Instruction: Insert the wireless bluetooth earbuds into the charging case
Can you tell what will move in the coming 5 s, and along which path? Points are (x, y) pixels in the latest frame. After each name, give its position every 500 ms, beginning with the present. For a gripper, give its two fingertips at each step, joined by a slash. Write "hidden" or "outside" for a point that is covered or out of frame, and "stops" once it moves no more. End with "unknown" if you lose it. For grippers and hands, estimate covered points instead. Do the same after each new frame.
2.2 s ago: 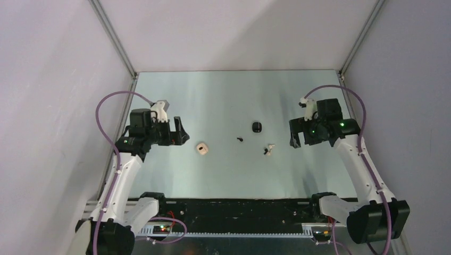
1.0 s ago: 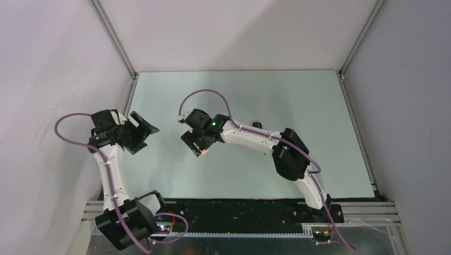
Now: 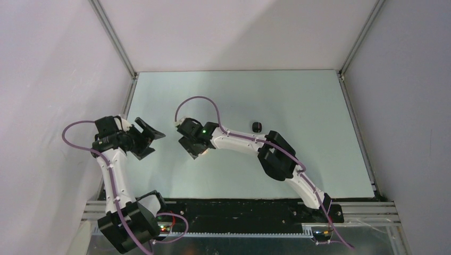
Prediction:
cream charging case: (202, 149) hidden hidden (216, 122) (212, 127) (209, 129) (209, 129) (210, 135) (210, 140) stops
robot's left gripper: (154, 148)/(163, 135) (154, 148)/(163, 135) (162, 146)/(173, 135) (191, 124)/(197, 127) (205, 132)/(208, 139) (208, 133)/(210, 138) (211, 133)/(212, 135) (209, 139)/(210, 142) (211, 144)/(211, 150) stops
robot's right gripper: (195, 154)/(205, 145) (199, 153)/(206, 146) (205, 149)/(211, 142) (219, 129)/(224, 118) (215, 134)/(218, 122) (211, 136)/(213, 125) (211, 136)/(213, 125) (224, 150)/(227, 124) (221, 154)/(221, 132) (214, 148)/(215, 129) (216, 138)/(218, 119)

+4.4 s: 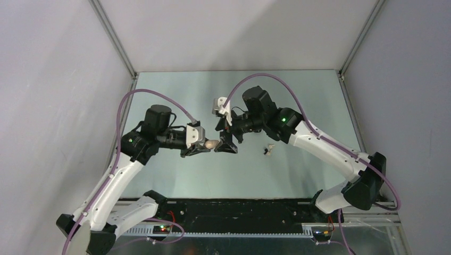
robot's left gripper: (211, 144)/(211, 149) (211, 143)/(211, 148) (212, 142)/(212, 147) (213, 137)/(213, 142) (213, 138)/(213, 143) (213, 140)/(213, 145) (213, 142)/(213, 147) (213, 142)/(213, 147) (213, 141)/(213, 146) (207, 129)/(212, 145) (217, 128)/(221, 136)
robot's right gripper: (214, 150)/(215, 130) (214, 138)/(217, 121) (215, 150)/(213, 132) (216, 141)/(216, 126) (216, 139)/(216, 129) (216, 135)/(216, 128) (218, 137)/(218, 131) (217, 139)/(217, 134) (218, 134)/(218, 134) (222, 133)/(222, 133) (223, 132)/(223, 132)

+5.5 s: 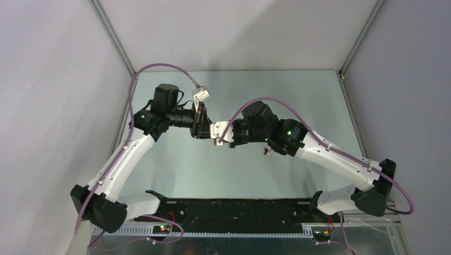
robot's left gripper: (220, 132)/(221, 135) (221, 132)/(222, 134) (219, 132)/(220, 134) (219, 134)/(219, 136) (216, 137)/(217, 139) (214, 137)/(215, 139) stops
robot's right gripper: (223, 132)/(223, 132) (224, 133)/(224, 132) (237, 139)/(238, 124) (270, 139)/(278, 127) (275, 142)/(276, 133) (273, 143)/(271, 138) (271, 146)/(268, 141) (271, 146)/(268, 143) (269, 148)/(267, 146) (274, 146)/(274, 144) (277, 147)/(279, 146)

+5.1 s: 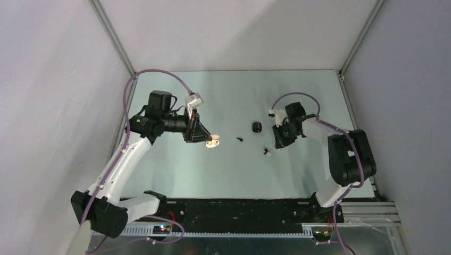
cream charging case: (212, 141) (212, 141) (212, 141) (212, 141) (212, 141) (212, 141) (212, 141) (214, 139) (220, 128) (229, 113) (229, 114)
robot's left gripper: (211, 135)/(212, 137) (211, 135)/(212, 137) (211, 135)/(212, 137) (211, 135)/(212, 137) (211, 135)/(212, 137) (211, 135)/(212, 137) (211, 135)/(212, 137) (212, 135)/(213, 137) (219, 118)/(220, 119) (227, 108)/(228, 108) (228, 110)/(229, 110)
robot's right gripper: (277, 147)/(278, 146) (276, 147)/(281, 144) (278, 152)/(278, 146) (276, 148)/(275, 142) (278, 152)/(276, 147) (278, 152)/(277, 147) (278, 151)/(277, 148) (278, 147)/(277, 144) (262, 116)/(263, 113) (241, 107)/(242, 104) (232, 109)/(233, 106)

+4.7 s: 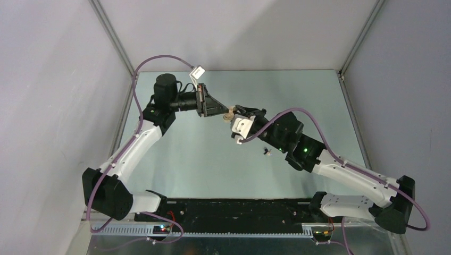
cream charging case: (229, 114) (229, 115) (229, 114) (229, 113) (229, 113) (229, 113) (229, 111) (230, 112) (227, 118) (222, 123) (219, 126)
white earbud: hidden hidden (232, 111) (232, 111) (231, 111) (231, 111) (230, 112) (230, 113) (228, 119) (222, 124) (219, 128)
robot's left gripper: (228, 109)/(229, 110) (229, 110)/(229, 110) (228, 109)/(229, 110) (228, 108)/(229, 109) (228, 107)/(229, 107) (228, 107)/(228, 107) (227, 106)/(228, 107) (227, 106)/(228, 107) (225, 112)/(225, 112) (219, 117)/(220, 118) (216, 121)/(217, 122)
robot's right gripper: (234, 109)/(235, 106) (232, 108)/(233, 105) (233, 111)/(234, 108) (234, 112)/(235, 109) (234, 110)/(235, 107) (233, 113)/(233, 110) (232, 118)/(233, 112) (233, 120)/(236, 107) (257, 125)/(266, 108) (274, 155)/(275, 146) (272, 147)/(273, 139)

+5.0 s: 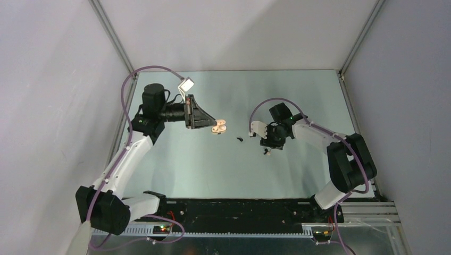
cream charging case: (218, 127) (218, 127) (218, 127) (218, 127) (218, 127) (218, 127) (218, 127) (217, 126) (217, 126) (222, 123) (226, 119)
white earbud: (219, 128) (219, 128) (218, 128) (218, 128) (218, 128) (218, 128) (218, 128) (218, 128) (218, 128) (223, 124) (227, 120)
robot's left gripper: (216, 121)/(217, 122) (215, 121)/(216, 122) (215, 121)/(215, 122) (215, 121)/(215, 122) (215, 121)/(216, 122) (215, 121)/(216, 122) (215, 121)/(216, 122) (215, 121)/(215, 122) (214, 120)/(215, 121) (216, 117)/(217, 117) (225, 113)/(226, 113)
robot's right gripper: (272, 147)/(272, 138) (270, 147)/(270, 138) (269, 151)/(269, 141) (271, 163)/(271, 152) (273, 163)/(273, 154) (275, 160)/(273, 154) (271, 160)/(269, 155) (269, 162)/(267, 158) (268, 160)/(268, 159) (263, 139)/(263, 137) (243, 116)/(243, 114)

